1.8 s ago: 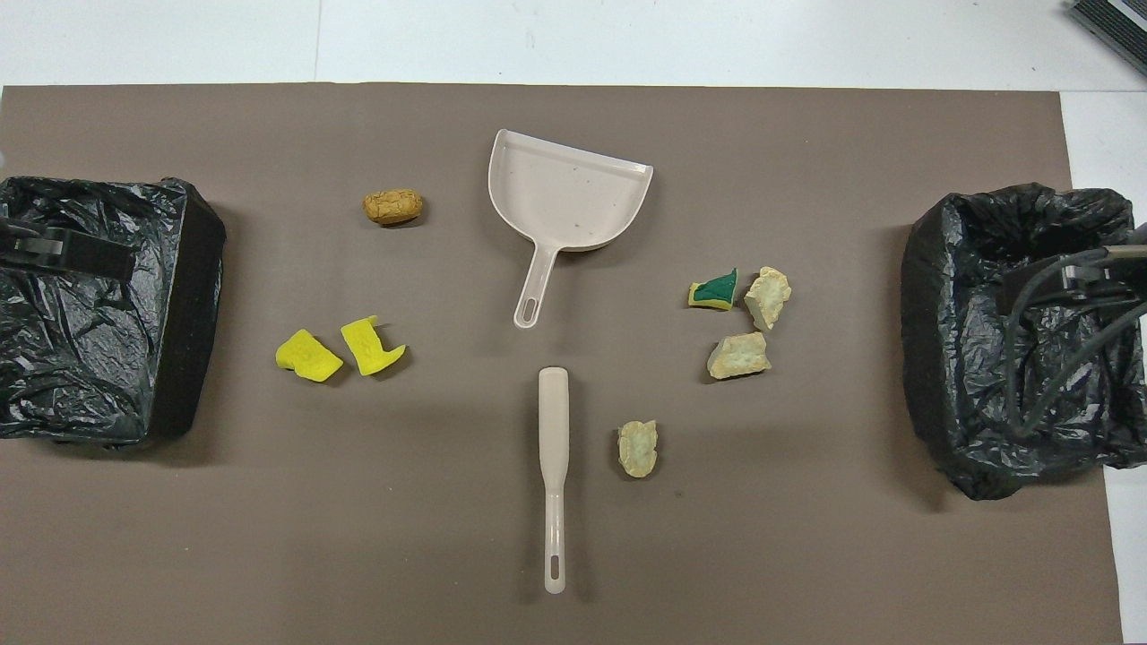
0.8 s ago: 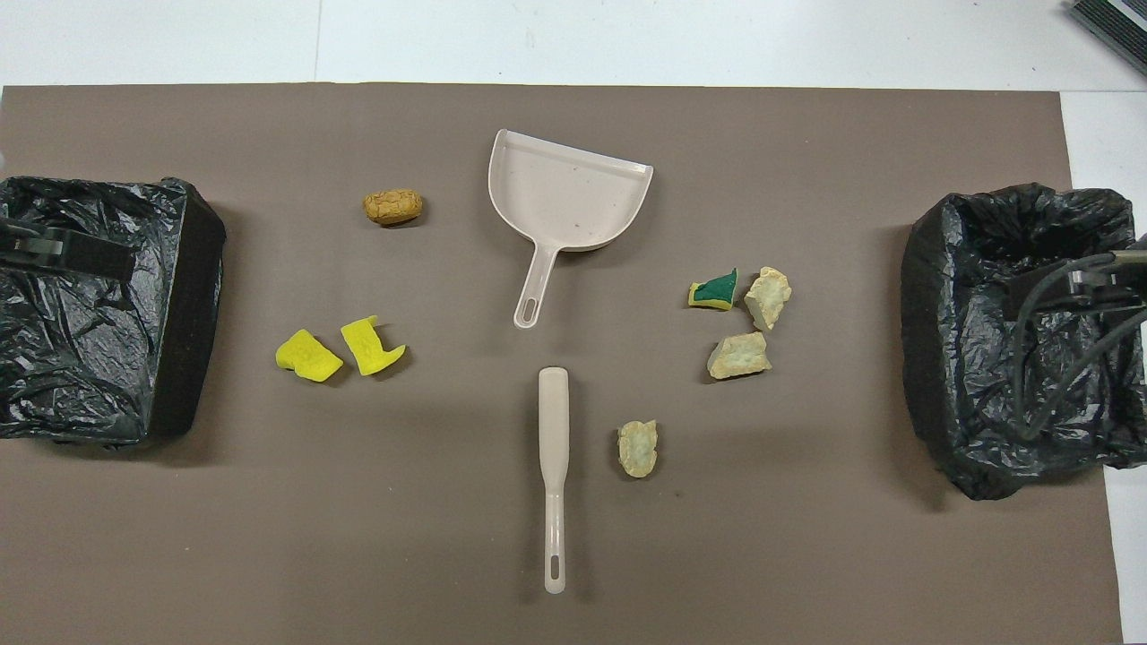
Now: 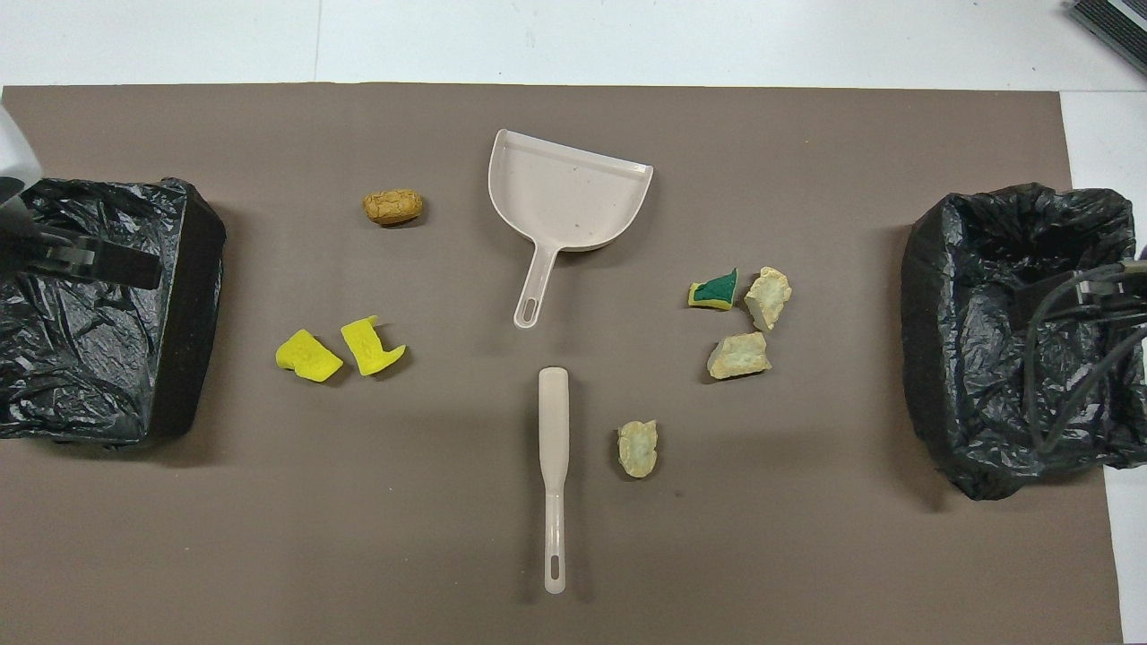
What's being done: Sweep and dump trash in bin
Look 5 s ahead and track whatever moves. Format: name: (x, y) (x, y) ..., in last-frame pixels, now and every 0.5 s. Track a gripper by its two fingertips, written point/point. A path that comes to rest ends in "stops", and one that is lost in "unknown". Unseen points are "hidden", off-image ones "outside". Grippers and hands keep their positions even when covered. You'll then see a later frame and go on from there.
beige dustpan: (566, 208) (566, 208) (566, 208) (566, 208) (566, 208) (566, 208) (566, 208) (566, 210) (580, 211) (623, 175) (649, 181)
beige hand brush: (554, 477) (554, 477) (554, 477) (554, 477) (551, 479) (507, 449) (398, 408) (295, 405) (250, 430) (313, 427) (345, 425)
yellow sponge piece: (308, 357) (308, 357) (308, 357) (308, 357) (308, 357) (308, 357) (308, 357) hidden (308, 357) (357, 355) (394, 357)
L-shaped yellow sponge piece: (371, 348) (371, 348) (371, 348) (371, 348) (371, 348) (371, 348) (371, 348) (371, 348) (371, 348) (404, 349) (435, 351)
robot's left gripper: (147, 273)/(41, 255) (378, 344)/(286, 325) (541, 457)/(467, 443) (572, 509)/(514, 497) (556, 513)/(534, 509) (527, 492)/(508, 489) (405, 440)/(385, 442) (310, 437)/(289, 441) (265, 460)/(244, 467) (323, 452)/(303, 458) (374, 454)/(354, 458)
robot's right gripper: (1113, 317)/(1017, 318) (1083, 309)/(990, 312) (1003, 277)/(918, 286) (895, 245)/(817, 249) (793, 236)/(719, 232) (679, 255)/(609, 243) (591, 289)/(527, 269) (575, 293)/(527, 277) (566, 282)/(545, 276) (607, 246)/(583, 241) (690, 231)/(665, 233)

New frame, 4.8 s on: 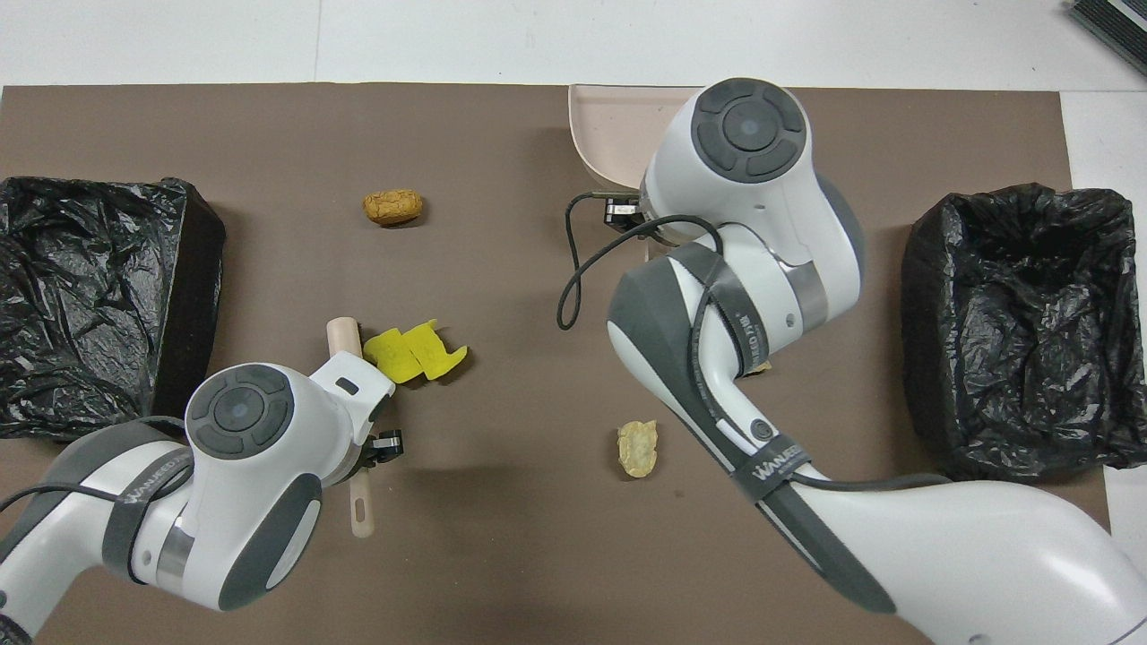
beige dustpan: (658, 159) (633, 225) (609, 291) (593, 346) stops
beige hand brush: (351, 425) (332, 427) (313, 430) (333, 428) (366, 430) (413, 438) (485, 440) (440, 375) (353, 305) (307, 276) (294, 253)
yellow sponge piece: (393, 357) (396, 357) (399, 358) (400, 358) (408, 359) (463, 368) (550, 385) (547, 356) stops
L-shaped yellow sponge piece: (434, 351) (438, 352) (442, 353) (443, 353) (451, 354) (502, 361) (586, 382) (589, 373) stops
robot's left gripper: (367, 456)/(348, 459) (355, 461)/(335, 465) (326, 459)/(307, 464) (351, 457)/(333, 462) (371, 459)/(352, 461) (415, 468)/(397, 469) (507, 482)/(489, 478) (467, 417)/(448, 415) (348, 338)/(329, 335) (286, 307)/(269, 303) (305, 297)/(288, 291)
robot's right gripper: (670, 232)/(645, 230) (704, 244)/(681, 253) (702, 307)/(693, 329) (674, 343)/(671, 366) stops

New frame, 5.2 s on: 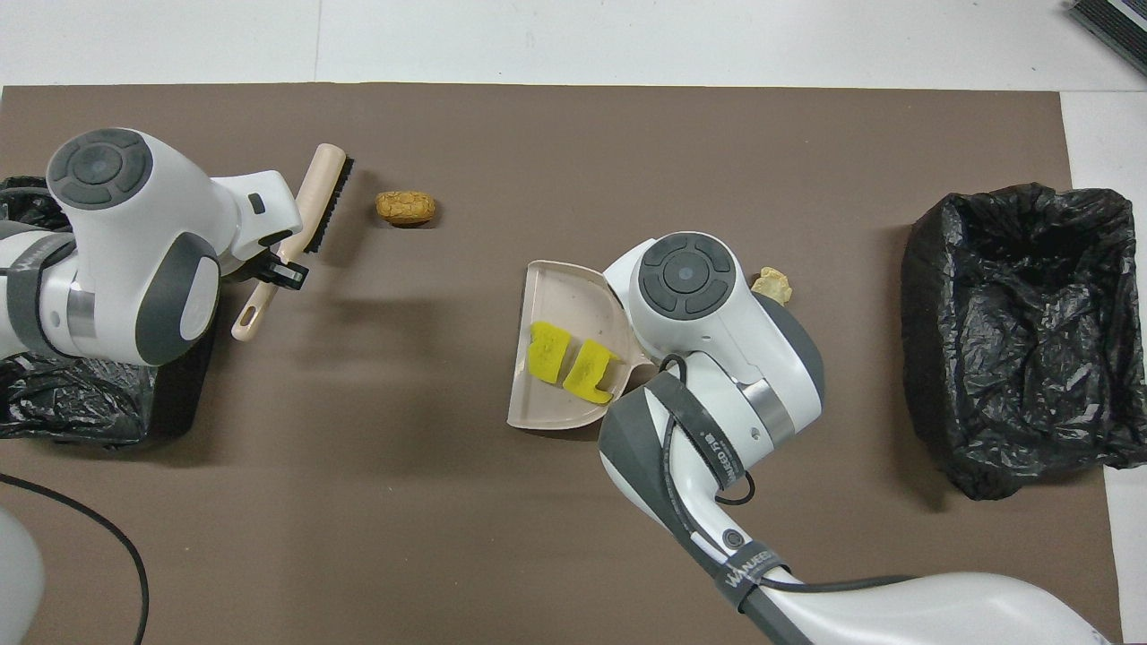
beige dustpan: (586, 348) (586, 348) (587, 349) (591, 353) (594, 356) (610, 331) (689, 302) (814, 282) (950, 279) (1070, 313) (1140, 341)
beige hand brush: (292, 240) (338, 221) (415, 289) (486, 353) (492, 369) (499, 421) (531, 499) (552, 545) (556, 555) stops
yellow sponge piece: (547, 351) (547, 351) (553, 359) (557, 376) (552, 388) (567, 366) (647, 341) (769, 324) (901, 322) (1024, 352) (1107, 377)
L-shaped yellow sponge piece: (590, 371) (590, 371) (591, 373) (592, 380) (592, 385) (609, 363) (691, 337) (816, 318) (951, 315) (1078, 347) hidden
brown nugget: (405, 208) (407, 208) (483, 263) (566, 316) (600, 328) (618, 303) (697, 276) (818, 255) (949, 249) (1074, 281) (1129, 306)
robot's left gripper: (282, 277)/(265, 271) (323, 255)/(308, 246) (401, 315)/(388, 303) (484, 397)/(469, 388) (491, 400)/(472, 398) (513, 446)/(495, 448) (539, 534)/(521, 537) (574, 591)/(556, 594) (569, 593)/(550, 595) (585, 560)/(518, 567) (472, 384)/(391, 379)
robot's right gripper: (675, 345)/(672, 368) (675, 345)/(672, 368) (675, 345)/(672, 368) (680, 353)/(677, 376) (692, 356)/(690, 378) (691, 328)/(689, 351) (792, 294)/(791, 318) (924, 271)/(926, 296) (1070, 257)/(1073, 284) outside outside

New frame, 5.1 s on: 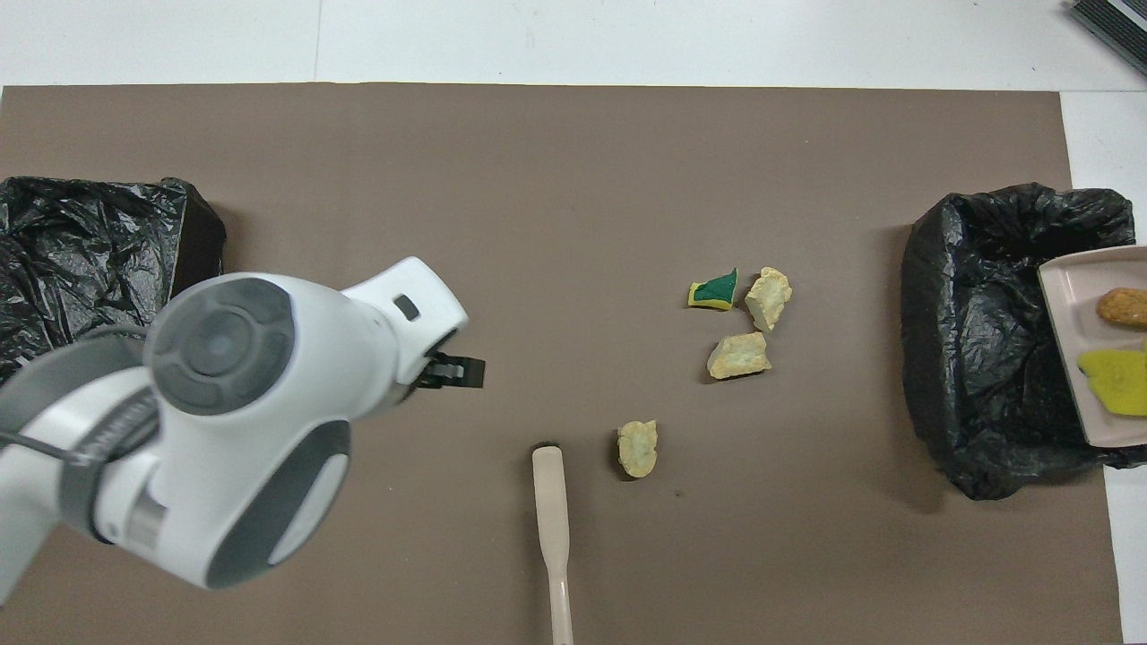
beige dustpan: (1145, 344) (1109, 341) (1145, 349) (1145, 359) (1141, 361) (1091, 345) (997, 320) (908, 294) (827, 269) (722, 252) (670, 250)
yellow sponge piece: (1115, 380) (1076, 376) (1074, 400) (1064, 414) (1063, 412) (1063, 412) (1063, 412) (1063, 412) hidden (1063, 412) (1063, 412)
L-shaped yellow sponge piece: hidden (1125, 357) (1145, 374) (1105, 368) (1070, 349) hidden hidden hidden hidden (1070, 349) (1070, 349)
brown nugget: (1134, 308) (998, 324) (990, 362) (989, 364) (989, 364) (989, 364) (989, 364) (989, 364) hidden hidden (989, 364)
robot's left gripper: (453, 365)/(370, 359) (279, 287)/(175, 275) (133, 280)/(19, 268) (134, 282)/(19, 270) (134, 283)/(19, 270) (134, 283)/(19, 270) (134, 283)/(19, 270) (134, 283)/(19, 270) (134, 285)/(20, 272) (135, 297)/(20, 284) (136, 295)/(21, 283)
robot's right gripper: outside outside outside outside outside outside (1127, 303)/(1128, 332) (1042, 314)/(1035, 341) (942, 322)/(926, 344) (788, 335)/(764, 346) (711, 338)/(686, 344)

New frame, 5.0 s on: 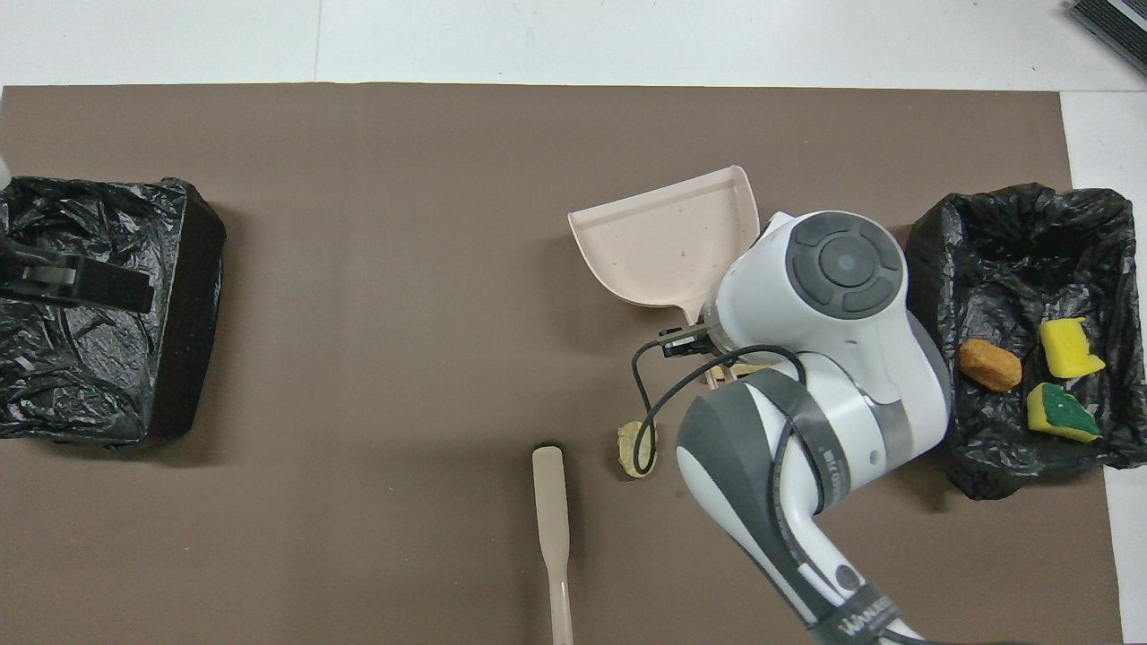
beige dustpan: (674, 249) (596, 269) (574, 279) (570, 281) (570, 281) (570, 281) (570, 281) (570, 281) (570, 281) (563, 278) (547, 265)
beige hand brush: (556, 555) (556, 555) (556, 555) (556, 555) (556, 555) (556, 555) (556, 555) (556, 555) (556, 555) (574, 552) (628, 543)
robot's left gripper: (136, 296)/(21, 284) (163, 257)/(54, 244) (227, 236)/(133, 223) (310, 229)/(227, 212) (362, 229)/(286, 211) (407, 232)/(333, 220) (490, 265)/(418, 253) (571, 318)/(500, 311) (607, 361)/(543, 360) (572, 341)/(550, 341) (560, 330)/(538, 330)
robot's right gripper: (715, 338)/(690, 344) (614, 346)/(590, 347) (591, 358)/(558, 358) (631, 369)/(561, 369) (628, 444)/(556, 450) (623, 537)/(551, 542) (614, 605)/(542, 612) (605, 612)/(546, 620) (578, 608)/(558, 610) (575, 598)/(556, 599) (633, 604)/(613, 603)

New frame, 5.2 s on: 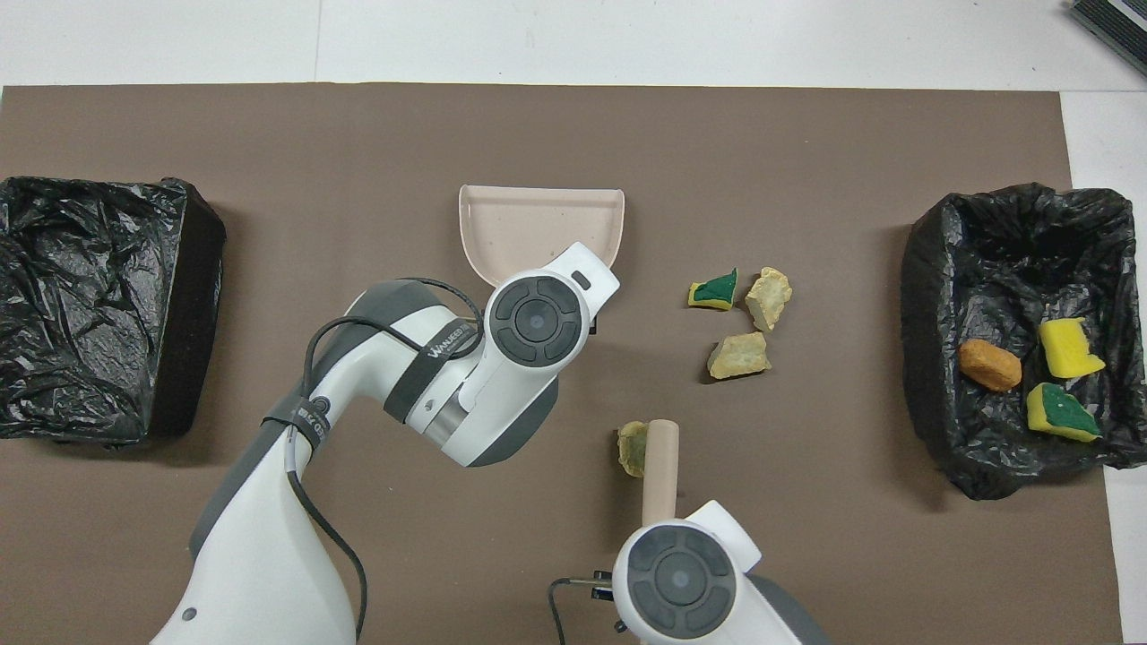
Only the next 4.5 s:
beige dustpan: (539, 258) (507, 219) (469, 218) (442, 241) (417, 265) (409, 289) (419, 303) (432, 321) (436, 327) (437, 331)
beige hand brush: (656, 539) (738, 479) (811, 400) (838, 364) (806, 354) (748, 351) (661, 361) (590, 359) (543, 353) (597, 362)
green and yellow sponge wedge: (713, 290) (713, 290) (713, 290) (713, 290) (713, 290) (663, 312) (577, 333) (509, 338) (459, 336) (459, 339)
pale yellow chunk: (767, 297) (767, 297) (767, 297) (764, 298) (755, 301) (701, 307) (615, 324) (546, 325) (499, 321) (524, 320)
pale yellow chunk: (738, 357) (738, 357) (738, 357) (738, 357) (738, 357) (716, 368) (679, 391) hidden hidden hidden
robot's left gripper: (549, 318)/(526, 318) (492, 282)/(469, 276) (410, 281)/(392, 265) (364, 283)/(353, 263) (336, 278)/(333, 256) (324, 293)/(324, 271) (329, 305)/(329, 282) (346, 321)/(347, 299) (349, 329)/(351, 307) (349, 331)/(351, 309)
robot's right gripper: (664, 597)/(643, 594) (739, 544)/(718, 540) (829, 440)/(809, 438) (849, 402)/(829, 402) (825, 392)/(806, 394) (769, 389)/(751, 393) (681, 404)/(664, 410) (611, 399)/(594, 403) (539, 396)/(522, 397) (609, 410)/(590, 410)

